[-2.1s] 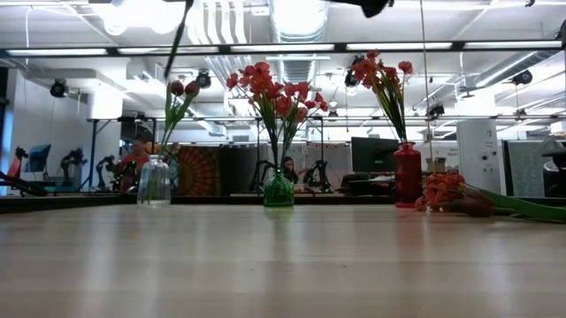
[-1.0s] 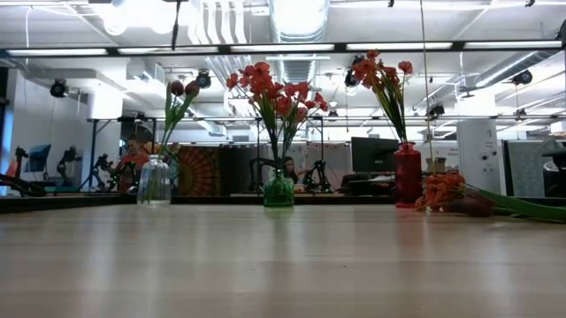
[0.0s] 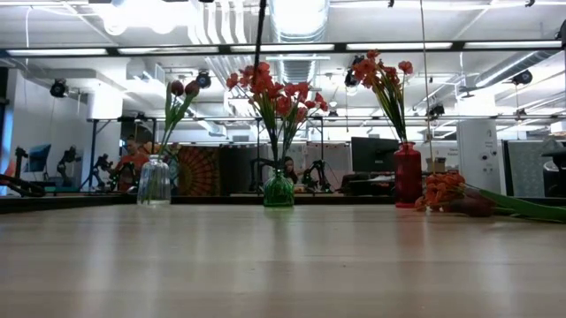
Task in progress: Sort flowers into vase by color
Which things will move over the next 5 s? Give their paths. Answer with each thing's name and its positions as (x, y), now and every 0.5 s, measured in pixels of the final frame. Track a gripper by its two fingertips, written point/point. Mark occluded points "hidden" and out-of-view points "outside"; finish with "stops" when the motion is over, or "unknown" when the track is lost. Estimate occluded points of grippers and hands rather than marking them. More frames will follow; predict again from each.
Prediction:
orange flower bunch: (263, 5) (277, 5) (291, 5) (322, 9) (364, 15) (407, 21) (411, 31) (405, 42) (400, 52) stops
robot's left gripper: outside outside outside outside outside (188, 10)/(190, 8) stops
robot's right gripper: outside outside outside outside (365, 10)/(366, 11) (404, 44)/(404, 44) (404, 50)/(404, 51) (400, 61)/(400, 61) (395, 65)/(395, 65) stops

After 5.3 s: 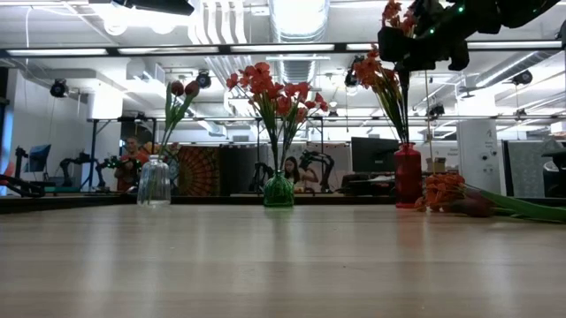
orange flower bunch: (400, 57) (400, 58) (405, 72) (410, 93) stops
robot's left gripper: (189, 13)/(191, 12) (189, 13)/(191, 12) (189, 13)/(191, 12) (189, 13)/(191, 12) (189, 13)/(191, 12) (189, 13)/(191, 12) (189, 13)/(191, 12) (183, 16)/(187, 16) (152, 8)/outside (152, 33)/(143, 17) (153, 22)/(144, 7)
robot's right gripper: (395, 69)/(396, 69) (395, 69)/(396, 69) (391, 70)/(400, 71) (391, 80)/(407, 81) (392, 86)/(415, 88) (407, 88)/(432, 91) (440, 97)/(468, 100) (457, 105)/(483, 112) (502, 111)/(520, 117) (516, 163)/(521, 159) outside

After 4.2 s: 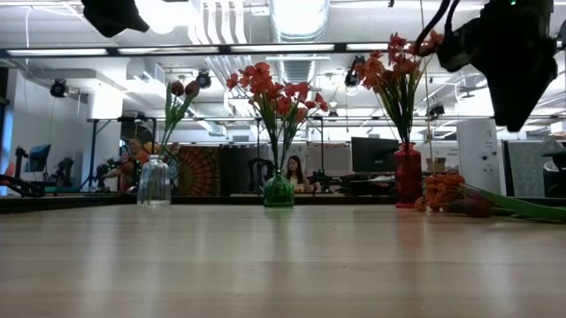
dark red tulip: (511, 208) (511, 208) (511, 208) (510, 206) (502, 198) (453, 133) (351, 31) (291, 8) (266, 10) (240, 32) (226, 36)
robot's left gripper: (144, 26)/(132, 8) (155, 28)/(148, 13) (154, 25)/(146, 10) (161, 36)/(155, 25) (175, 47)/(164, 36) (195, 11)/outside (227, 28)/(222, 14) (254, 33)/(252, 13) (286, 39)/(285, 20) (281, 28)/(281, 28) (274, 33)/(274, 33)
robot's right gripper: (504, 124)/(516, 129) (514, 188)/(518, 184) outside outside outside (488, 160)/(488, 160) (333, 10)/(332, 11) outside outside outside outside

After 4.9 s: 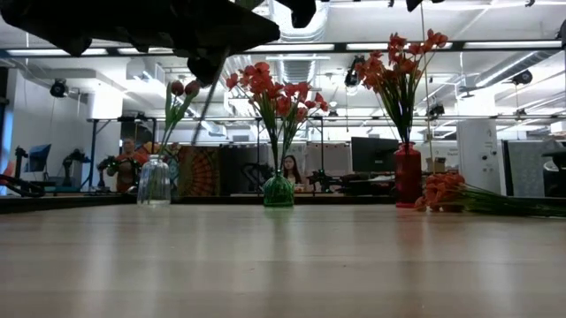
dark red tulip: (232, 37) (204, 33) (177, 28) (180, 24) (183, 15) (184, 9) (182, 15) (173, 25) (165, 36) (159, 46) (160, 58)
robot's left gripper: (275, 31)/(275, 31) (262, 40)/(262, 40) (220, 28)/(220, 28) (198, 6)/(198, 6) outside outside (215, 17)/(215, 17) (188, 46)/(188, 46) (183, 37)/(183, 37) (179, 44)/(179, 44) (180, 57)/(180, 57)
robot's right gripper: outside outside outside outside outside/(286, 10) (223, 13)/(234, 26) (235, 18)/(245, 27) (240, 19)/(250, 29) stops

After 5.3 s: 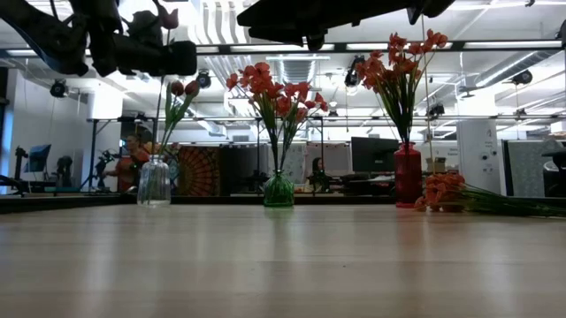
dark red tulip: (163, 67) (164, 81) (160, 104) (156, 107) (151, 105) (151, 104) (148, 103) stops
robot's left gripper: (183, 65)/(183, 65) (181, 73)/(184, 73) (167, 93)/(178, 96) (155, 89)/(169, 94) (148, 86)/(167, 93) (146, 85)/(165, 91) (137, 90)/(156, 96) (130, 93)/(147, 96) (110, 99)/(129, 99) (124, 90)/(137, 83) (133, 65)/(141, 52)
robot's right gripper: (241, 21)/(250, 32) (241, 22)/(250, 33) (242, 27)/(251, 37) (248, 22)/(257, 34) (255, 19)/(263, 32) (257, 15)/(264, 28) (257, 14)/(264, 27) (257, 14)/(264, 27) (260, 13)/(266, 26) (270, 5)/(278, 21) (322, 21)/(330, 41)

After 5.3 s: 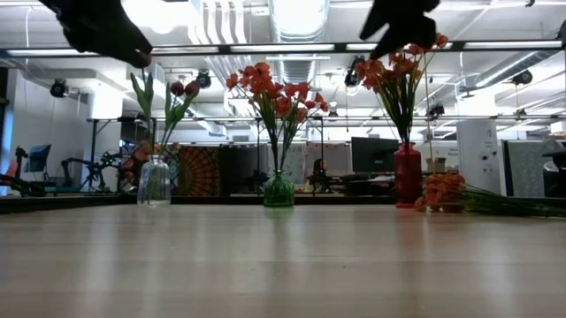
orange flower bunch: (481, 199) (481, 199) (481, 199) (481, 199) (479, 194) (424, 140) (360, 56) (381, 38) (405, 27) stops
robot's left gripper: (145, 63)/(150, 52) (150, 60)/(153, 51) (149, 62)/(151, 54) (149, 62)/(151, 54) (149, 62)/(151, 54) (150, 62)/(151, 54) (150, 62)/(151, 54) (150, 62)/(151, 55) (151, 58)/(155, 53) (151, 58)/(155, 53) (205, 21)/outside
robot's right gripper: (360, 39)/(368, 56) (441, 101)/(451, 109) (497, 170)/(512, 165) (481, 208)/(497, 202) (486, 215)/(491, 212) (454, 166)/(454, 166) (345, 60)/(345, 60) (365, 37)/(365, 37) (402, 23)/(403, 23) (404, 31)/(404, 32) (403, 26)/(404, 26)

